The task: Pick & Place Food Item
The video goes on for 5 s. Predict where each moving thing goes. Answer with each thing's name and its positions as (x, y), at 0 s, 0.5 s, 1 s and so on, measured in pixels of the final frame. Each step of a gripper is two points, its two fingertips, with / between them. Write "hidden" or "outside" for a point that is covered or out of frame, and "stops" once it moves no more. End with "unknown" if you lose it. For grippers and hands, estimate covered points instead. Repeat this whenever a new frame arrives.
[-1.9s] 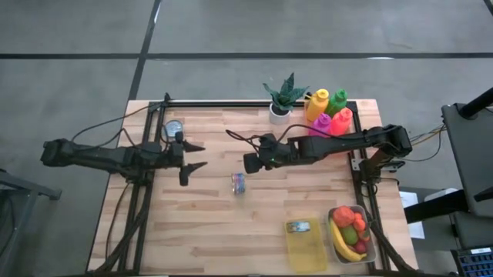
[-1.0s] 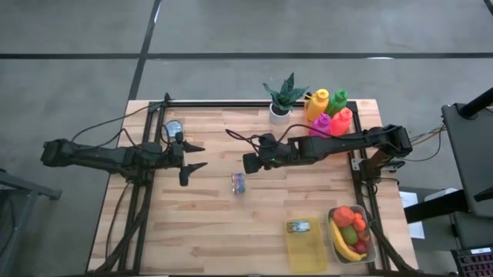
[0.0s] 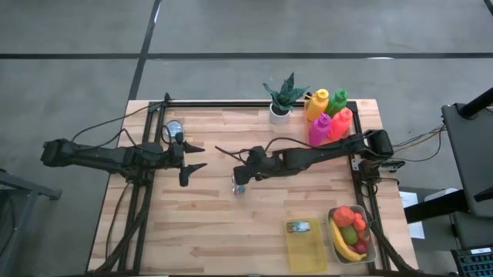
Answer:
blue and purple food can: (238, 183) (237, 184) (234, 186) (230, 189) (231, 189) (231, 189) (231, 189) (230, 189) (229, 189) (229, 185) (238, 186)
robot's right gripper: (237, 174)/(248, 172) (230, 180)/(241, 176) (231, 182)/(243, 178) (234, 181)/(236, 166) (233, 193)/(226, 178) (238, 194)/(231, 180) (230, 196)/(223, 183) (231, 198)/(224, 186) (233, 195)/(229, 187) (231, 192)/(228, 185) (232, 178)/(232, 171)

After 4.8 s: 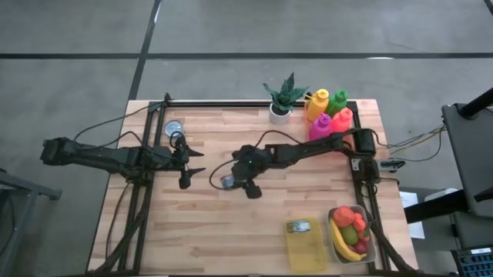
blue and purple food can: (230, 182) (252, 192) (274, 201) (298, 220) (307, 234) (305, 235) (303, 233) (302, 234) stops
robot's right gripper: (232, 188)/(229, 180) (241, 174)/(242, 167) (267, 196)/(269, 187) (302, 229)/(301, 219) (309, 243)/(308, 234) (304, 245)/(303, 237) (301, 241)/(301, 232) (300, 243)/(300, 230) (304, 247)/(303, 234) (308, 235)/(307, 222) (305, 192)/(308, 178)

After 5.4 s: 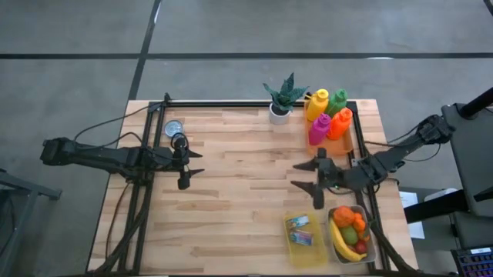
teal can with silver lid: (173, 129) (173, 129) (173, 129) (173, 129) (173, 129) (173, 129) (173, 129) (173, 129) (174, 130) (185, 142) (199, 157)
robot's left gripper: (203, 157)/(204, 170) (201, 151)/(204, 164) (198, 148)/(202, 160) (202, 148)/(207, 152) (183, 131)/(193, 132) (176, 136)/(187, 137) (177, 139)/(188, 140) (178, 125)/(190, 127) (175, 136)/(186, 138) (183, 143)/(195, 146) (209, 166)/(220, 169)
robot's right gripper: (292, 182)/(294, 169) (285, 163)/(289, 151) (285, 160)/(290, 149) (286, 156)/(291, 145) (286, 149)/(292, 141) (286, 149)/(292, 142) (286, 149)/(292, 142) (286, 150)/(292, 142) (286, 150)/(293, 142) (287, 152)/(293, 144) (286, 156)/(292, 147)

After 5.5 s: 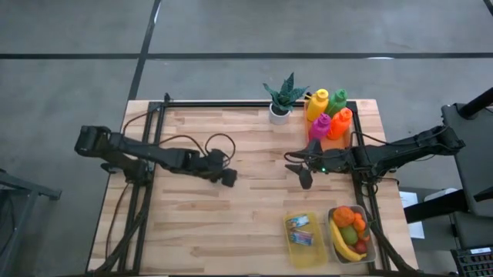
teal can with silver lid: (213, 172) (216, 170) (220, 171) (225, 172) (237, 176) (248, 179) (253, 181) stops
robot's left gripper: (228, 176)/(237, 179) (209, 158)/(219, 162) (207, 164)/(217, 167) (216, 170)/(224, 172) (222, 173)/(230, 175) (243, 177)/(251, 180) (244, 176)/(252, 179) (247, 164)/(250, 174) (247, 163)/(249, 174) (240, 167)/(237, 180) (246, 165)/(244, 178)
robot's right gripper: (285, 165)/(289, 156) (285, 165)/(289, 156) (285, 165)/(289, 156) (285, 163)/(290, 154) (286, 164)/(290, 155) (286, 165)/(290, 156) (286, 169)/(290, 160) (285, 168)/(289, 159) (285, 167)/(289, 159) (285, 168)/(289, 158) (269, 171)/(274, 161)

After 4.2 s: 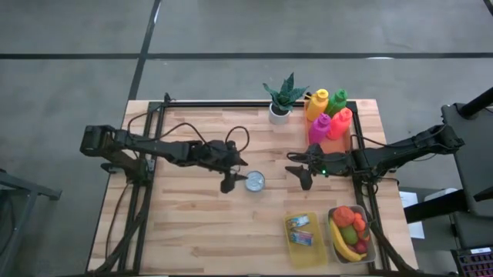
robot's left gripper: (247, 165)/(248, 178) (239, 167)/(236, 180) (246, 167)/(244, 180) (247, 169)/(246, 182) (247, 167)/(247, 180) (247, 169)/(247, 181) (247, 170)/(247, 182) (248, 169)/(248, 182) (245, 169)/(245, 182) (245, 169)/(244, 182) (237, 172)/(236, 184)
robot's right gripper: (285, 167)/(289, 159) (282, 165)/(287, 156) (267, 173)/(271, 162) (267, 177)/(270, 166) (267, 180)/(270, 169) (265, 180)/(269, 170) stops

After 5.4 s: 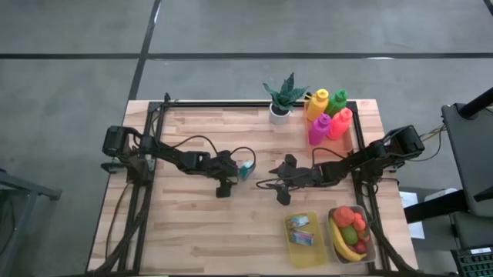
teal can with silver lid: (246, 170) (246, 170) (246, 170) (246, 172) (245, 173) (244, 174) (245, 172) (244, 170) (247, 166) (268, 150) (280, 141)
robot's left gripper: (236, 172)/(236, 184) (238, 172)/(239, 184) (227, 163)/(230, 174) (219, 150)/(224, 162) (214, 154)/(219, 165) (212, 154)/(217, 165) (212, 154)/(217, 165) (212, 154)/(217, 165) (212, 154)/(217, 165) (211, 152)/(216, 164) (210, 145)/(215, 157)
robot's right gripper: (265, 184)/(268, 173) (265, 184)/(268, 173) (265, 185)/(267, 173) (254, 183)/(249, 171) (243, 179)/(236, 169) (244, 179)/(237, 169) (241, 175)/(238, 170) (241, 175)/(238, 170) (240, 172)/(238, 167) (252, 148)/(251, 142) (287, 149)/(288, 142)

